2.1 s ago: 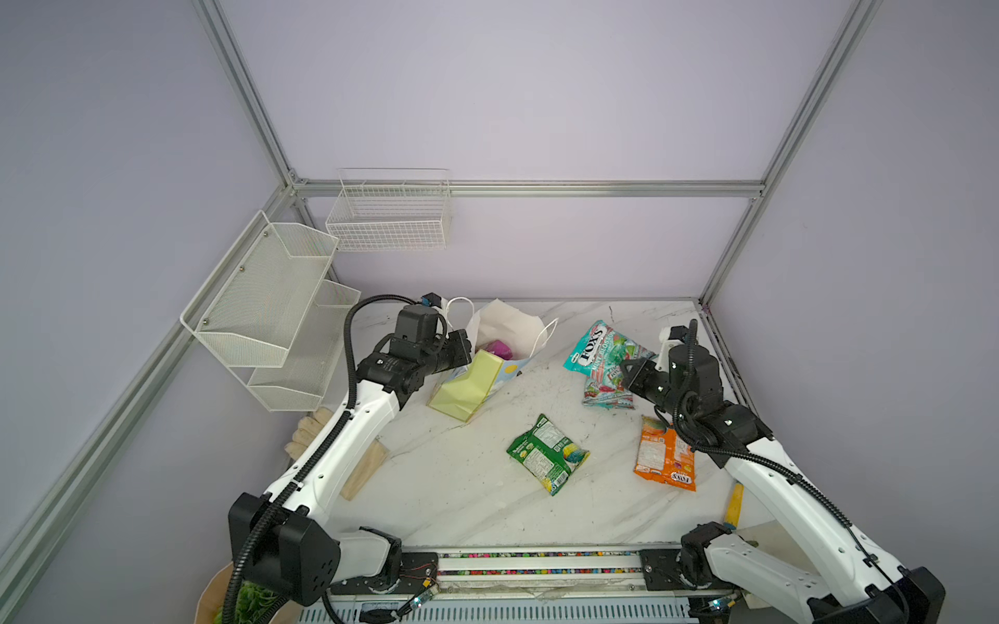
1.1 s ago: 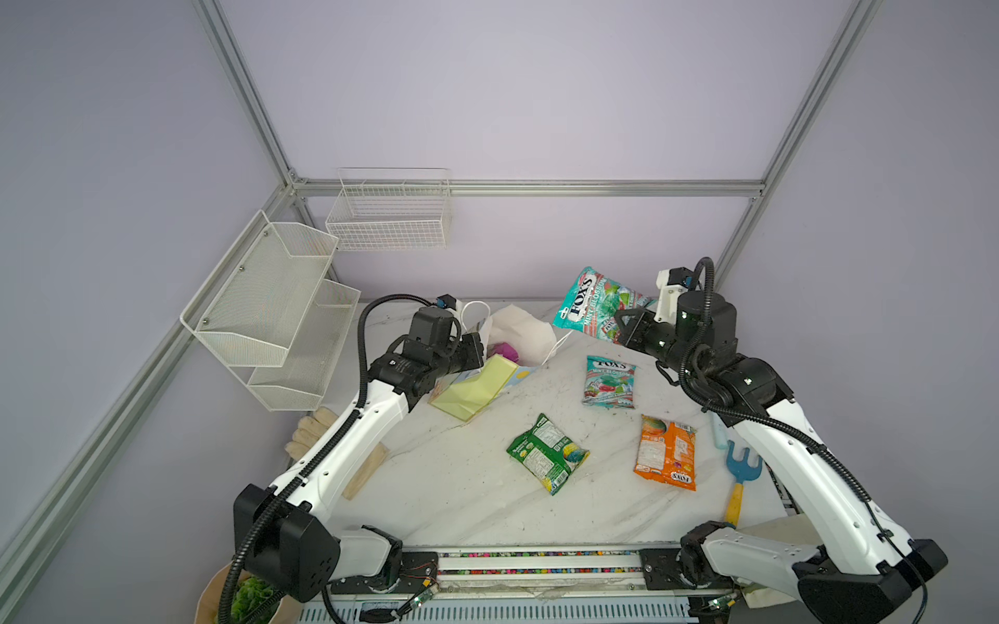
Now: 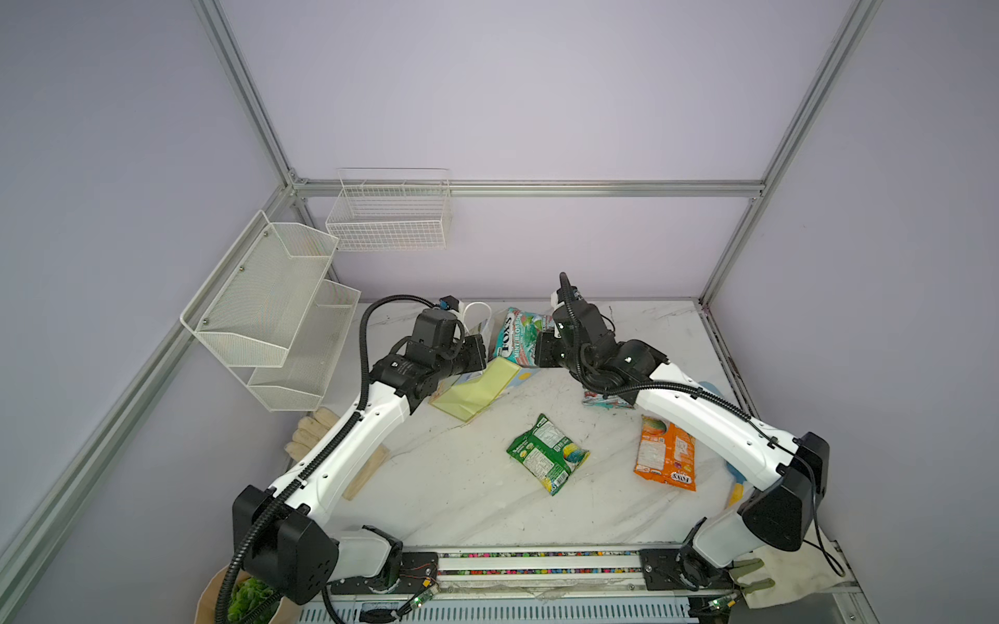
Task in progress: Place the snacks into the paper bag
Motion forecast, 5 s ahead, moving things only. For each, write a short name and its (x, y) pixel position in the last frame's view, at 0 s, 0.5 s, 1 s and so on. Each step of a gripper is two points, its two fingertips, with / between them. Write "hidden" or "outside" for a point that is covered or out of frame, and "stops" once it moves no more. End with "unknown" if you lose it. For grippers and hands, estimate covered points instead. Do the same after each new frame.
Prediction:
teal Fox's candy packet: (526, 339) (517, 343) (507, 345) (499, 346) (498, 348) (495, 357) hidden hidden hidden hidden hidden
robot's right gripper: (539, 339)/(541, 339) (529, 348)/(531, 348) (521, 347)/(524, 347) (515, 350)/(518, 349) (510, 351)/(514, 351) (504, 347)/(517, 344) (515, 334)/(538, 331) (535, 338)/(563, 336) (563, 345)/(593, 348) (550, 341)/(574, 347) (548, 343)/(554, 344)

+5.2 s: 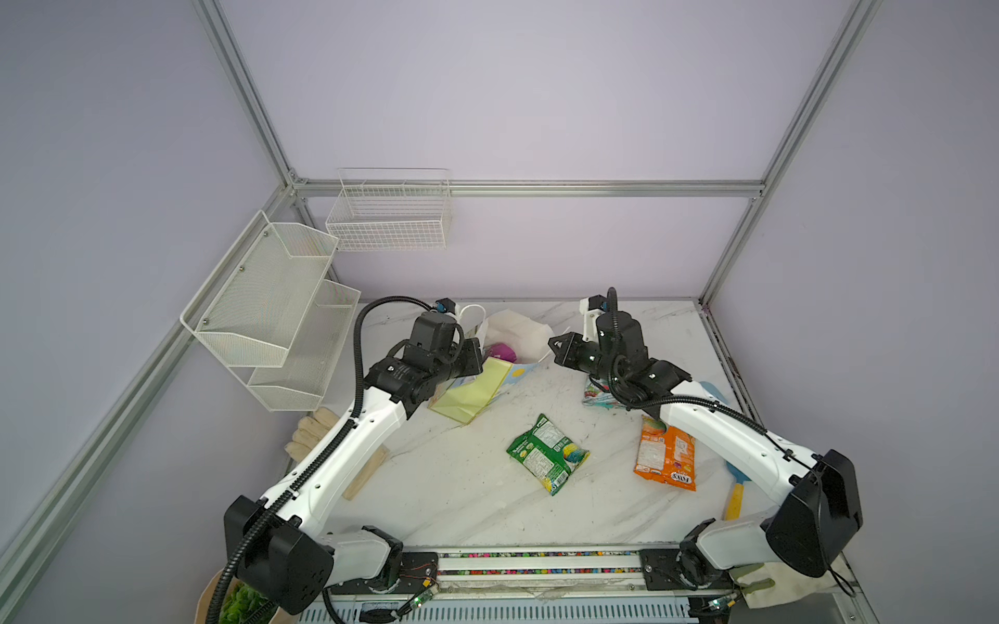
green snack packet: (546, 454) (546, 454) (546, 454) (546, 454) (546, 454) (546, 454) (546, 454) (543, 454) (544, 453) (557, 443) (589, 409)
robot's right gripper: (551, 340)/(552, 341) (560, 330)/(562, 330) (558, 341)/(577, 346) (578, 397)/(603, 402) (577, 428)/(603, 436) (576, 450)/(600, 459) (569, 455)/(591, 464) (564, 450)/(582, 459) (575, 456)/(576, 457) (580, 438)/(581, 439) (589, 397)/(590, 397)

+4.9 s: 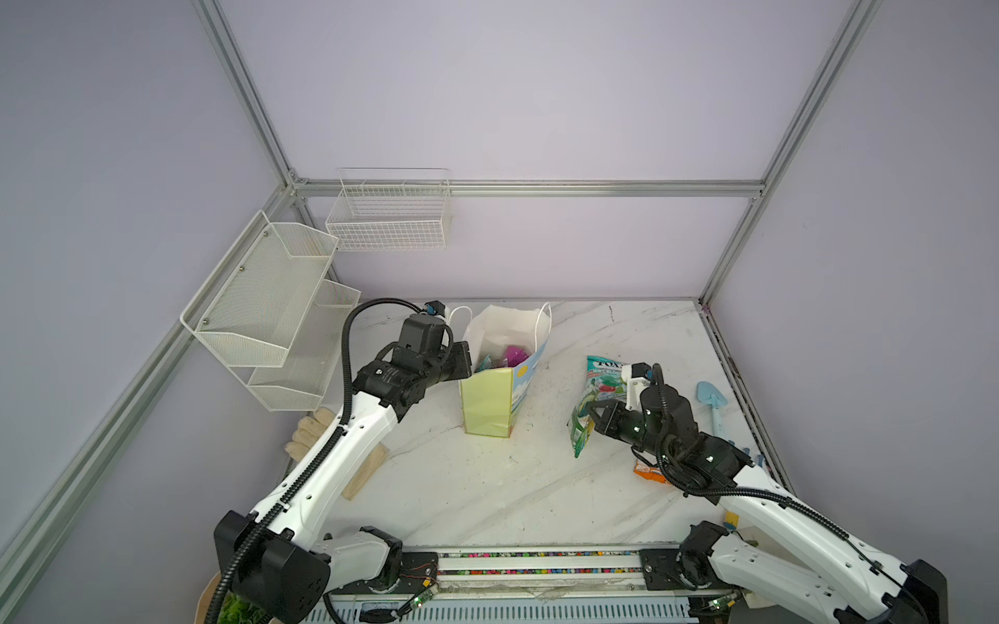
green snack packet: (589, 418) (592, 371) (579, 329) (559, 318) (550, 307) (548, 308) (535, 317) (514, 333) (505, 342) (499, 346) (496, 351)
robot's right gripper: (586, 406)/(587, 406) (596, 355)/(597, 355) (588, 306)/(589, 307) (564, 295)/(565, 295) (548, 291)/(549, 291) (553, 287)/(555, 287) (535, 297)/(536, 297) (512, 317)/(513, 317) (504, 321)/(505, 321) (496, 320)/(498, 320) (493, 326)/(494, 326)

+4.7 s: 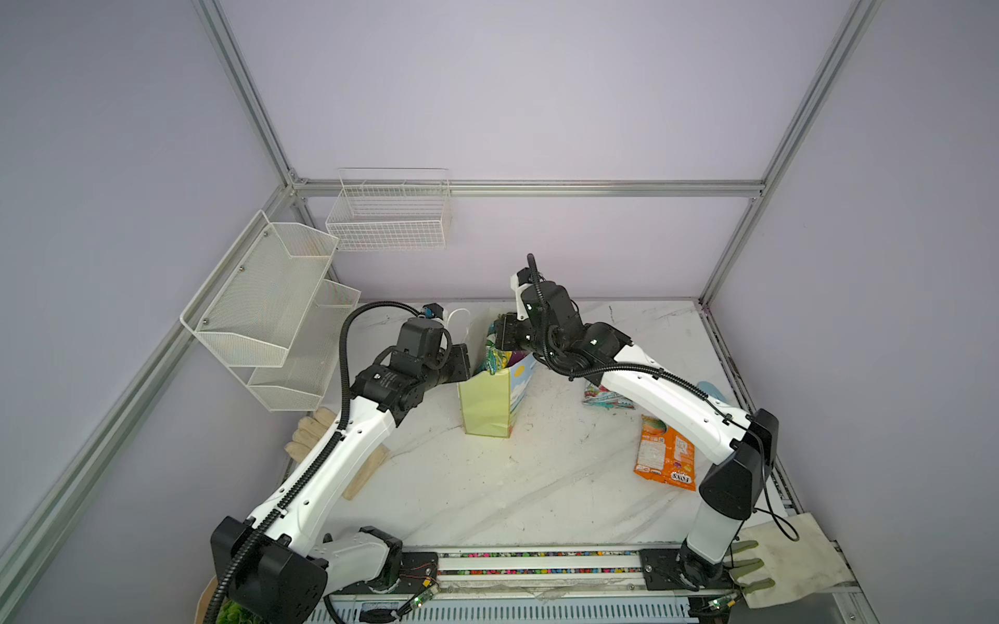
robot's right gripper: (493, 325)/(495, 325) (493, 329)/(494, 329) (491, 319)/(492, 319) (484, 335)/(490, 335) (478, 329)/(499, 328) (521, 313)/(551, 315) (578, 339)/(612, 348) (603, 367)/(637, 379) (616, 370)/(648, 387) (610, 374)/(637, 391) (608, 377)/(625, 388)

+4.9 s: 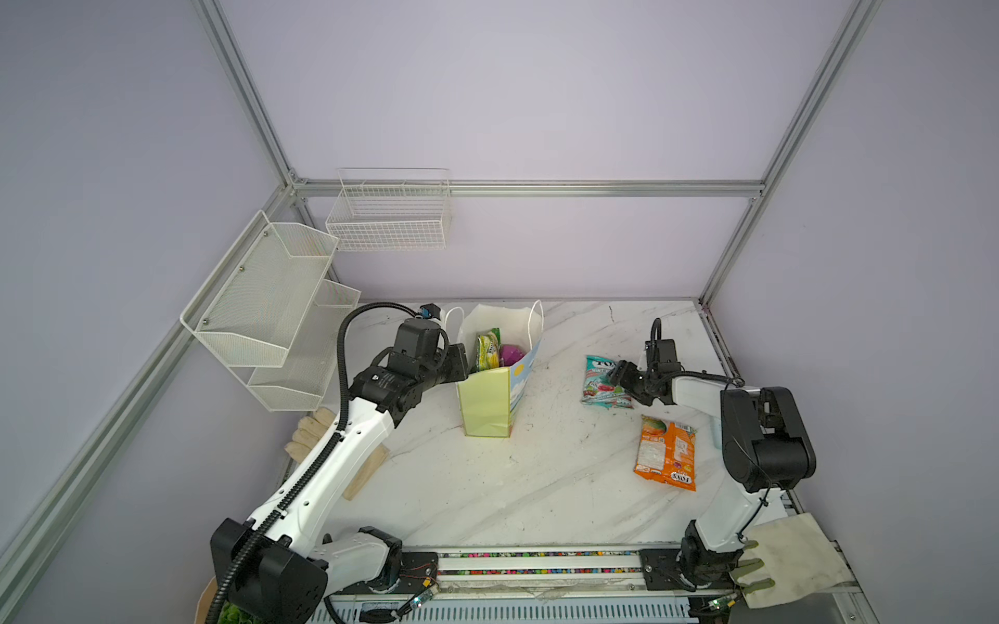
teal Fox's candy packet: (607, 382) (606, 378) (617, 368) (627, 331) (610, 304) (571, 289) (523, 303) (514, 310) (506, 317) (501, 321) (499, 323)
robot's right gripper: (607, 376)/(627, 389) (613, 382)/(618, 385) (625, 370)/(630, 373) (637, 331)/(643, 334) (620, 302)/(628, 305) (576, 289)/(584, 290) (529, 300)/(539, 299) (517, 309)/(527, 307) (504, 320)/(513, 317) (503, 327)/(512, 323) (503, 330)/(511, 326)

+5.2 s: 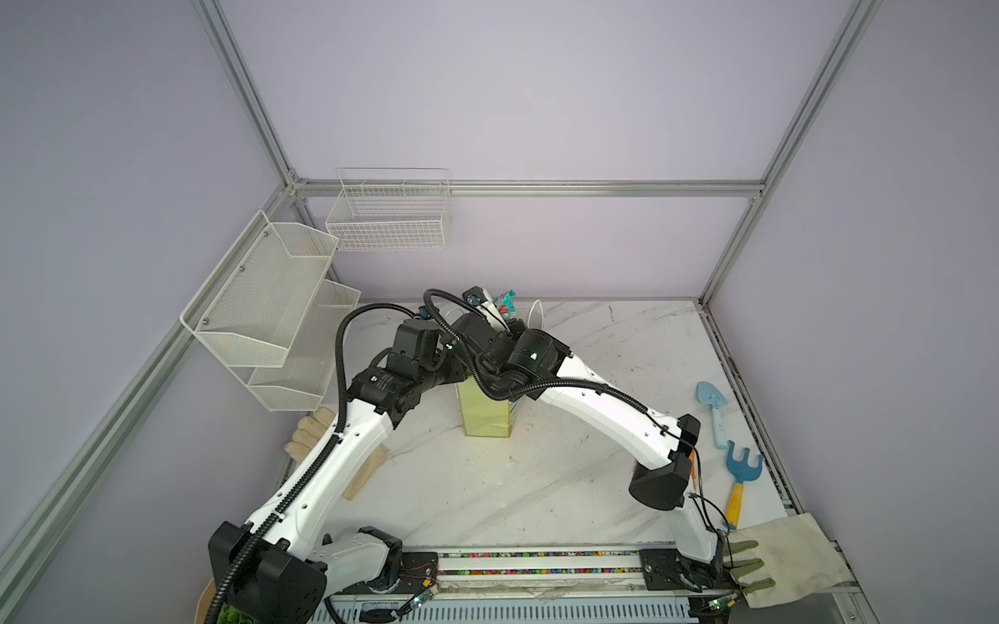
teal Fox's candy packet: (498, 324) (495, 329) (492, 335) hidden (503, 346) stops
robot's right gripper: (502, 331)/(510, 327) (496, 336)/(504, 332) (486, 345)/(497, 339) (481, 345)/(499, 337) (496, 340)/(518, 333) (537, 325)/(571, 323) (567, 334)/(602, 342) (611, 378)/(647, 400) (653, 405)/(685, 437) (662, 414)/(692, 445) (652, 411)/(683, 439)

